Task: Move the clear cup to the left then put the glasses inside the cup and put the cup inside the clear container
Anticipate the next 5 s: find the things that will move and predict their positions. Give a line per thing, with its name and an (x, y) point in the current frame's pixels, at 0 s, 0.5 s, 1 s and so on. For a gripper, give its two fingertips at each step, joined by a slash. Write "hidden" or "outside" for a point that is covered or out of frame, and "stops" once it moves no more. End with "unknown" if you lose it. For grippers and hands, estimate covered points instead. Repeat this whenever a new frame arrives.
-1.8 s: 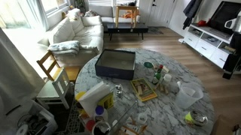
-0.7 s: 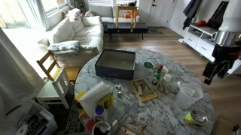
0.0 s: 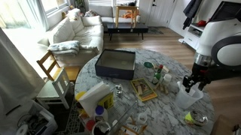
clear plastic cup: (189, 96) (189, 96) (189, 96) (180, 104) (169, 109) (167, 111) (166, 113) (164, 114) stops
gripper: (199, 89)/(188, 92) (195, 93)/(183, 96) (188, 96)/(184, 97) (178, 100)/(177, 100) (167, 104)/(167, 105) (164, 104)/(159, 108) (161, 89)/(146, 93) (162, 89)/(145, 93) (148, 89)/(132, 88) (133, 87)/(122, 85) (127, 85)/(116, 81)

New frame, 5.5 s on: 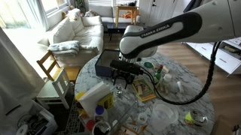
white-framed sunglasses: (119, 91) (119, 91) (119, 91) (117, 86) (113, 87) (112, 89) stops
gripper: (125, 88)/(115, 85) (124, 90)/(115, 88) (123, 89)/(116, 88) (121, 87)/(116, 87) (119, 84)/(117, 83) (119, 82)/(116, 81) (117, 80)/(108, 79) (119, 80)/(107, 78) (118, 82)/(106, 82) (117, 85)/(105, 86) (115, 85)/(107, 87)

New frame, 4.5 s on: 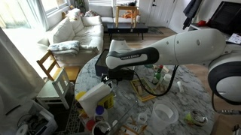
white-framed sunglasses: (111, 89) (111, 89) (111, 88) (112, 76) (113, 62) (120, 64) (129, 71) (131, 72) (137, 76) (151, 87) (156, 95)
gripper: (117, 85)/(105, 86) (115, 85)/(107, 87) (114, 83)/(108, 84) (115, 71)/(109, 72) (115, 56)/(109, 57) (120, 57)/(114, 59) (127, 64)/(121, 66) (128, 65)/(121, 67) (126, 64)/(122, 67) (141, 78)/(141, 83) (146, 82)/(146, 87)

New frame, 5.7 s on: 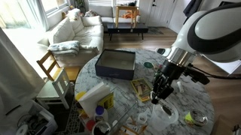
white-framed sunglasses: (164, 107) (164, 109) (164, 110) (162, 113) (161, 116) (161, 116) (161, 116) (162, 117) (163, 119) (163, 118) (162, 117)
gripper: (152, 97)/(154, 103) (154, 100)/(157, 108) (154, 99)/(156, 107) (152, 97)/(155, 106) (154, 91)/(158, 106) (162, 91)/(164, 104) (172, 102)/(174, 113) (173, 106)/(173, 113) (171, 98)/(172, 108) (170, 100)/(169, 111) (165, 102)/(165, 109)

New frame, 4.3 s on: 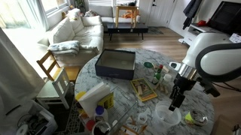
clear plastic cup: (167, 116) (167, 116) (162, 113) (158, 100) (149, 85) (130, 89) (122, 96) (122, 102) (117, 104) stops
white-framed sunglasses: (163, 118) (163, 118) (159, 114) (155, 103) (145, 91) (128, 94) (120, 101) (119, 106) (116, 107) stops
gripper: (171, 99)/(171, 110) (167, 101)/(166, 109) (162, 102)/(162, 104) (158, 91)/(158, 92) (148, 72)/(148, 72) (131, 77)/(130, 77) (123, 85)/(123, 85) (124, 92)/(124, 92) (124, 87)/(123, 91) (126, 71)/(125, 78) (134, 60)/(137, 67)

